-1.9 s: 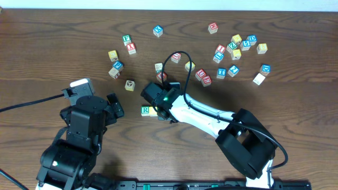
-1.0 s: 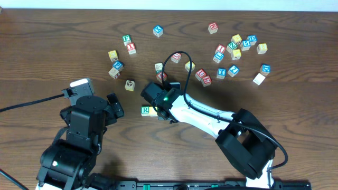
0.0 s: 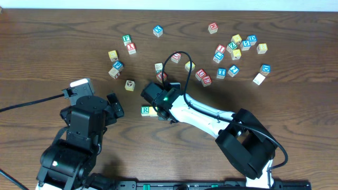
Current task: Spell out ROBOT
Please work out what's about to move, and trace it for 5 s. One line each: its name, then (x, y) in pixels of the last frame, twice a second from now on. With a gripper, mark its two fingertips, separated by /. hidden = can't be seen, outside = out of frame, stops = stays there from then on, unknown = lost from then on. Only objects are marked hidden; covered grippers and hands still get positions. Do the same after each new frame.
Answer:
robot's right gripper: (170, 112)/(179, 112) (170, 110)/(180, 110) (176, 102)/(190, 103) (211, 82)/(225, 87) (214, 71)/(228, 77) (216, 71)/(231, 74) (218, 70)/(234, 73) (214, 69)/(229, 72) (215, 71)/(228, 74) (218, 71)/(228, 73) (218, 71)/(228, 72)

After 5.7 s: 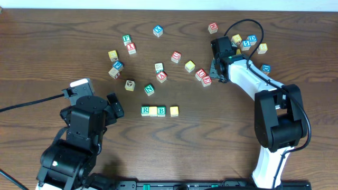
robot's right gripper: (218, 70)/(228, 72) (218, 71)/(228, 72) (218, 72)/(228, 74) (220, 73)/(226, 74) (220, 73)/(225, 74) (229, 57)/(234, 58) (224, 75)/(229, 76) (205, 98)/(209, 99) (191, 112)/(197, 112) stops

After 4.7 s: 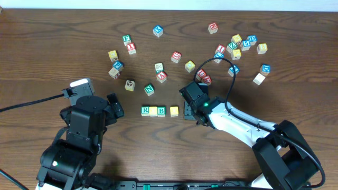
robot's right gripper: (192, 111)/(196, 111) (190, 106)/(194, 106) (192, 111)/(196, 111) (203, 126)/(208, 126) (205, 131)/(209, 132) (202, 131)/(206, 131) (203, 129)/(207, 129) (202, 127)/(206, 128) (204, 123)/(209, 124) (203, 121)/(211, 123) (204, 122)/(212, 124)

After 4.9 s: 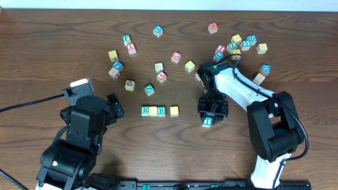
robot's right gripper: (204, 122)/(212, 124) (201, 117)/(208, 117) (197, 112)/(205, 113) (196, 108)/(202, 106) (193, 102)/(203, 98) (199, 117)/(213, 113) (195, 120)/(217, 112) (199, 118)/(212, 112) (200, 124)/(213, 117) stops

